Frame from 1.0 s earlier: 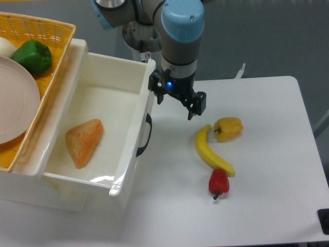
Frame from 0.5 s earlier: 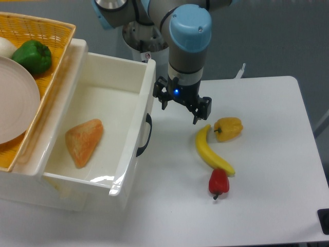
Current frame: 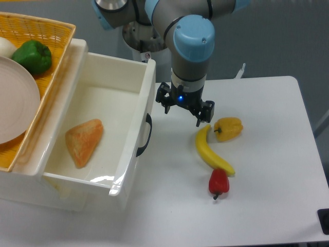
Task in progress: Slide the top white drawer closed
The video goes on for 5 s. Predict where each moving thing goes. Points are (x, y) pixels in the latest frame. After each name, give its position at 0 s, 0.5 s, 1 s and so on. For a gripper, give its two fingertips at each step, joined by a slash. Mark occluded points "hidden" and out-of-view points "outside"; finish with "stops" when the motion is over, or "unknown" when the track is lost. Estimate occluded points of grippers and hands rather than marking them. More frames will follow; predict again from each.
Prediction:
white drawer with black handle: (98, 128) (98, 128) (98, 128) (98, 128) (98, 128) (98, 128) (98, 128) (97, 128) (93, 126) (86, 125) (77, 123)
triangular golden bread: (84, 140) (84, 140) (84, 140) (84, 140) (84, 140) (84, 140) (84, 140) (83, 140) (79, 140) (73, 139) (65, 137)
gripper: (198, 123)/(169, 111) (198, 127)/(169, 118) (201, 132)/(172, 124) (199, 139)/(171, 134) (197, 145)/(169, 140) (191, 153)/(164, 147) (186, 155)/(160, 149) (182, 156)/(155, 149) (178, 156)/(151, 148) (171, 155)/(144, 146) (163, 155)/(136, 145)

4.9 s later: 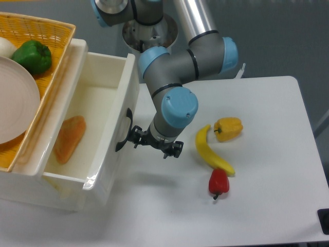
white drawer with black handle: (79, 123) (66, 121) (56, 119) (50, 118) (46, 117) (44, 116) stops
triangular golden bread: (66, 137) (54, 135) hidden hidden hidden hidden hidden hidden hidden hidden hidden
gripper: (164, 155)/(137, 146) (151, 156)/(125, 145) (140, 157)/(113, 144) (134, 156)/(108, 143) (129, 157)/(103, 143) (128, 157)/(102, 143) (128, 156)/(102, 143) (126, 156)/(100, 142) (129, 156)/(103, 142) (148, 158)/(121, 145) (175, 157)/(149, 142)

